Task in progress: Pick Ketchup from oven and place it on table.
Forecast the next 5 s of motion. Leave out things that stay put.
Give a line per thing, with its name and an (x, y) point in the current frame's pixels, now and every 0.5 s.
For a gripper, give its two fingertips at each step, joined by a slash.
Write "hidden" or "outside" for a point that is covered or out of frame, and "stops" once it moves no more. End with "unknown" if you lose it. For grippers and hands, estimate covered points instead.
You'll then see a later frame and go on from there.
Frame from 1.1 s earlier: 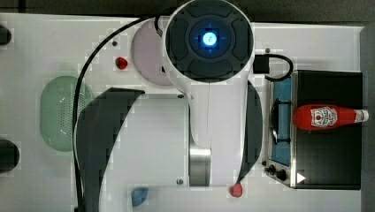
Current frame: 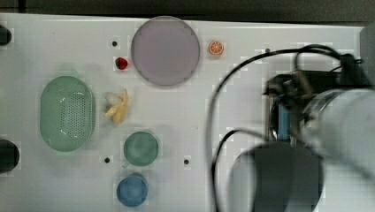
red ketchup bottle: hidden hidden (328, 118) (326, 121) (323, 117) (324, 111) (323, 103) hidden hidden hidden hidden
gripper: (297, 132)/(275, 94) (331, 136)/(319, 103) (342, 136)/(339, 105) (333, 139)/(332, 110) (324, 129)/(323, 107) (339, 132)/(335, 109) (334, 105)/(319, 81) (249, 76)/(224, 63) (193, 100)/(172, 93) (201, 115)/(183, 106) (207, 141)/(191, 132)

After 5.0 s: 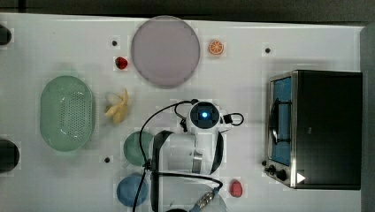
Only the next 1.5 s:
gripper: (208, 140)/(191, 130) (211, 129)/(190, 114) (225, 107)/(201, 82) (257, 113)/(226, 76)

